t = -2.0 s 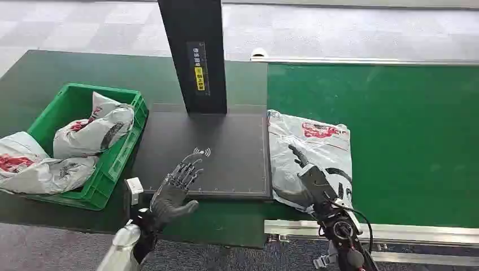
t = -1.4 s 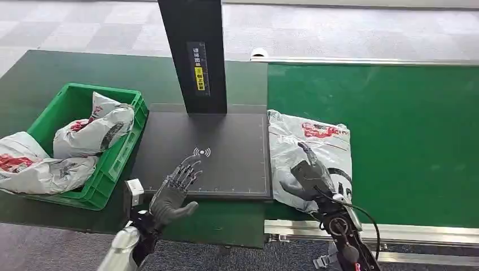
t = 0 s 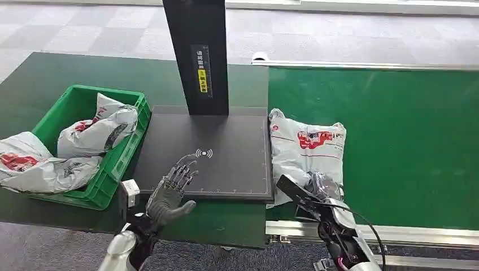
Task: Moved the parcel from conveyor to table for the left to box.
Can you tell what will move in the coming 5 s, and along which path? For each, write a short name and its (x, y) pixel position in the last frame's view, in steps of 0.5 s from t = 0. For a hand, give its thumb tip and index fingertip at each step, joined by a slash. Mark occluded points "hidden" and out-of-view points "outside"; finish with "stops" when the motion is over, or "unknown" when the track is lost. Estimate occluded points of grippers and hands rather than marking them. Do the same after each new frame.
white plastic parcel with red and black print: (308, 161) (310, 156) (372, 127) (377, 118) (281, 114) (267, 130) (265, 135) (259, 135) (231, 136) (201, 152) (202, 153)
left robot hand: (195, 202)/(198, 172) (189, 207)/(192, 174) (190, 200)/(192, 168) (184, 198)/(186, 164) (184, 194)/(188, 160) (184, 193)/(188, 158) (181, 190)/(185, 156) (180, 186)/(182, 152) (180, 180)/(186, 147) (192, 174)/(198, 140) (197, 174)/(203, 140)
right robot hand: (294, 185)/(311, 173) (311, 174)/(323, 161) (363, 171)/(351, 169) (362, 174)/(351, 168) (297, 182)/(301, 156) (288, 182)/(290, 159) (283, 172)/(282, 152) (275, 156)/(269, 140) (248, 153)/(241, 134) (216, 169)/(210, 151) (219, 171)/(214, 142)

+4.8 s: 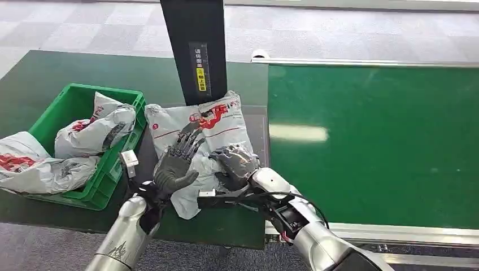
white plastic parcel with red and black print: (201, 153) (204, 153) (206, 158) (207, 161) (207, 161) (207, 160) (206, 158) (199, 151) (173, 131) (112, 114) (91, 109)
left robot hand: (197, 173)/(204, 139) (197, 176)/(202, 142) (195, 181)/(197, 147) (194, 187)/(189, 153) (202, 197)/(191, 159) (209, 200)/(201, 158) (209, 198)/(204, 159) (195, 177)/(190, 159) (157, 163)/(145, 150) (72, 166)/(59, 153) (55, 159)/(41, 149)
right robot hand: (217, 175)/(211, 155) (224, 165)/(221, 118) (226, 165)/(229, 114) (238, 160)/(251, 110) (273, 150)/(302, 114) (279, 153)/(312, 119) (277, 157)/(310, 121) (282, 160)/(314, 123) (283, 159)/(316, 123) (284, 157)/(317, 123) (286, 160)/(319, 126)

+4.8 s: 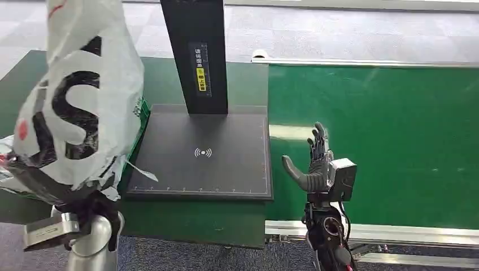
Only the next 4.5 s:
white plastic parcel with red and black print: (79, 105) (104, 114) (109, 115) (83, 102) (57, 90) (46, 89) (67, 110) (63, 112) (51, 110) (75, 114)
left robot hand: (26, 168)/(13, 155) (89, 149)/(73, 142) (115, 135)/(97, 130) (86, 127)/(66, 119) (57, 120)/(34, 109) (44, 114)/(23, 108) (79, 116)/(65, 112) (74, 117)/(59, 113) (56, 112)/(33, 106) (71, 114)/(22, 76)
right robot hand: (284, 156)/(317, 123) (287, 164)/(321, 129) (289, 168)/(323, 133) stops

